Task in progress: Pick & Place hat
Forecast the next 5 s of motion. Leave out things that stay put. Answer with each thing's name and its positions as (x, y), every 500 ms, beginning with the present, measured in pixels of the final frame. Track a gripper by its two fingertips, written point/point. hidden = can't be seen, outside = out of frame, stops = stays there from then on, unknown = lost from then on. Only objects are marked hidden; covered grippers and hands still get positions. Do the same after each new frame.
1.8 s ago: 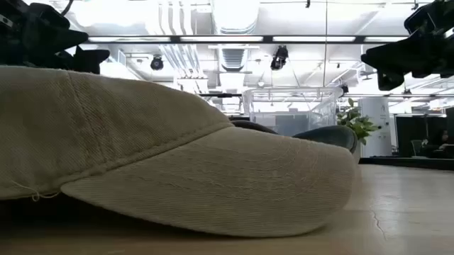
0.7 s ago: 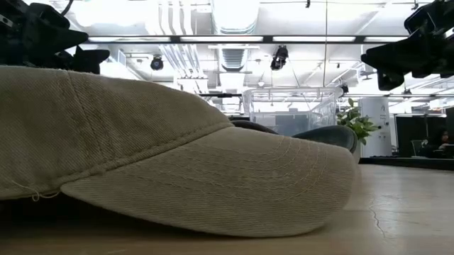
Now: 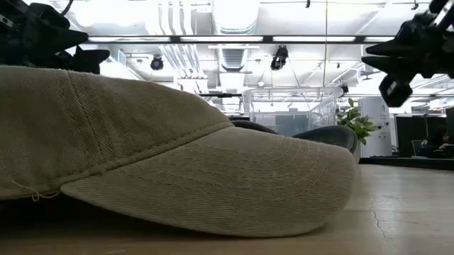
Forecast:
beige baseball cap: hidden hidden hidden hidden hidden hidden hidden (451, 164) (429, 160) (417, 157) (417, 151)
dark grey baseball cap: (298, 150) (298, 150) (298, 150) (298, 150) (298, 150) (298, 150) (298, 150) (298, 150) (297, 150) (297, 150) (288, 150)
robot's left gripper: (106, 59)/(87, 44) (106, 59)/(88, 44) (106, 59)/(87, 44) (106, 59)/(88, 44) (116, 38)/(109, 14) (122, 47)/(117, 26) (124, 45)/(120, 25) (175, 5)/outside (230, 26)/outside (310, 57)/(328, 11) (418, 117)/outside
robot's right gripper: (365, 54)/(362, 60) (354, 58)/(353, 65) (384, 62)/(386, 70) outside outside outside outside outside (444, 172)/outside outside outside

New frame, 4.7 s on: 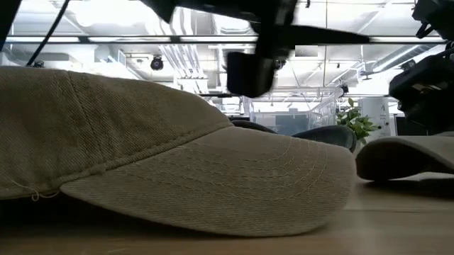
beige baseball cap: (163, 151) (174, 157) (185, 163) (192, 166) stops
beige baseball cap: (419, 157) (415, 147) (412, 137) (408, 128) (403, 119) (294, 37) (273, 89) (275, 103) (277, 117) (278, 126) (278, 126)
dark grey baseball cap: (297, 150) (282, 149) (268, 148) (256, 148) (248, 149) stops
robot's left gripper: (380, 40)/outside (398, 130)/(423, 87) (351, 164)/(375, 133) (381, 126)/(399, 98) (380, 76)/(381, 74) outside (265, 63)/(265, 62) (268, 100)/(272, 97) (259, 44)/(270, 31) outside (155, 75)/(172, 54)
robot's right gripper: outside outside (442, 171)/outside (422, 159)/(450, 180) (443, 87)/outside (388, 6)/(390, 34) (385, 55)/(396, 75) (386, 53)/(398, 75) (390, 58)/(401, 79) (400, 60)/(407, 91) (333, 125)/(345, 144)

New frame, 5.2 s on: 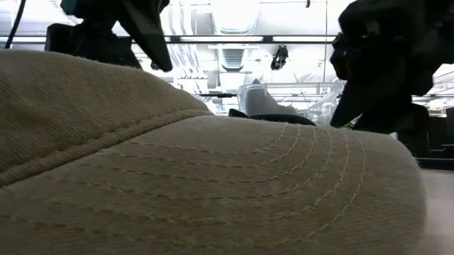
beige baseball cap: (192, 166) (194, 168) (197, 169) (197, 165) (213, 136) (272, 99) (254, 66) (264, 77) (270, 78) (277, 80) (284, 81)
robot's left gripper: (143, 81)/(160, 60) outside outside (198, 87)/(227, 29) outside outside outside outside outside outside outside
robot's right gripper: (337, 128)/(347, 147) (389, 96)/(400, 143) (384, 108)/(404, 183) (335, 84)/(342, 143) (329, 67)/(329, 69) outside outside outside outside outside outside

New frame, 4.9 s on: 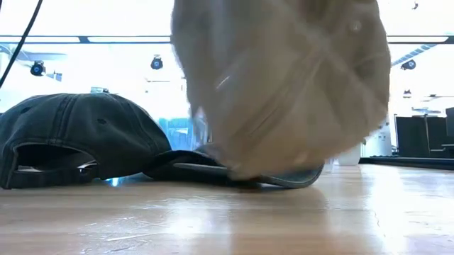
beige baseball cap: (282, 81) (288, 78) (293, 77) (295, 93) (297, 108) (297, 118) (295, 120) stops
beige baseball cap: hidden hidden (279, 127) (285, 130) (291, 134) (295, 136) stops
dark grey baseball cap: (248, 149) (248, 149) (248, 149) (248, 149) (248, 149) (248, 149) (248, 149) (248, 149) (259, 149) (268, 124) (267, 76)
clear plastic bin: (289, 127) (289, 127) (290, 127) (295, 126) (300, 126) stops
robot's left gripper: outside outside (278, 53)/(278, 53) (288, 94)/(289, 93) (282, 76)/(297, 67) outside (188, 68)/(208, 56) (175, 151)/(193, 148) (185, 168)/(205, 159) (212, 141)/(233, 124) outside
robot's right gripper: outside outside outside outside outside outside/(400, 1) (369, 90)/(372, 103) (319, 144)/(328, 152) (282, 150)/(292, 158) (296, 144)/(296, 144) (324, 61)/(324, 61)

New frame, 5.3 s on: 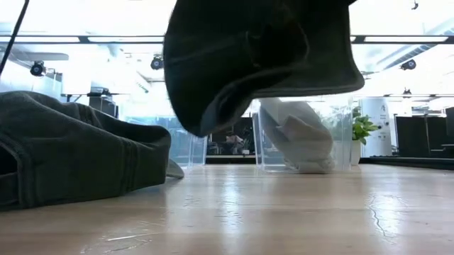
dark grey baseball cap: (259, 57) (247, 53) (215, 41) (187, 34) (173, 62) (166, 110) (160, 122) (155, 132) stops
dark grey baseball cap: (79, 150) (79, 150) (79, 150) (79, 150) (79, 150) (79, 150) (79, 150) (79, 150) (79, 151) (76, 157) (75, 163)
robot's left gripper: outside outside outside outside (164, 54)/(165, 55) (171, 105)/(172, 106) (182, 80)/(192, 81) (153, 13)/outside (91, 81)/(75, 76) (71, 147)/(64, 149) (84, 161)/(84, 161)
robot's right gripper: (305, 32)/(305, 32) (298, 19)/(298, 20) outside/(299, 2) outside outside outside outside (348, 2)/(343, 20) (348, 5)/(339, 33) stops

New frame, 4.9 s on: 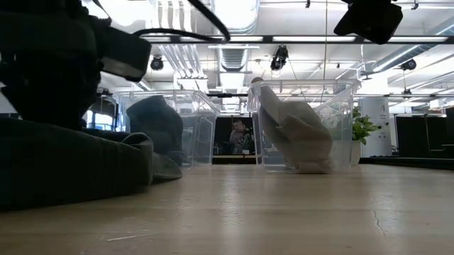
dark grey baseball cap: (75, 163) (75, 163) (75, 163) (75, 163) (95, 128) (127, 71) (162, 20) (202, 1) hidden hidden hidden
robot's left gripper: (74, 166)/(73, 166) (121, 92)/(121, 92) (39, 79)/(54, 79) (29, 126)/(47, 124) (29, 167)/(43, 160) (83, 117)/(83, 117) outside outside outside outside outside
robot's right gripper: (346, 5)/(339, 33) (331, 23)/(334, 53) (338, 46)/(344, 80) (328, 42)/(332, 86) (300, 49)/(308, 89) (281, 62)/(291, 97) (272, 17)/(277, 55) outside/(274, 10) outside outside outside

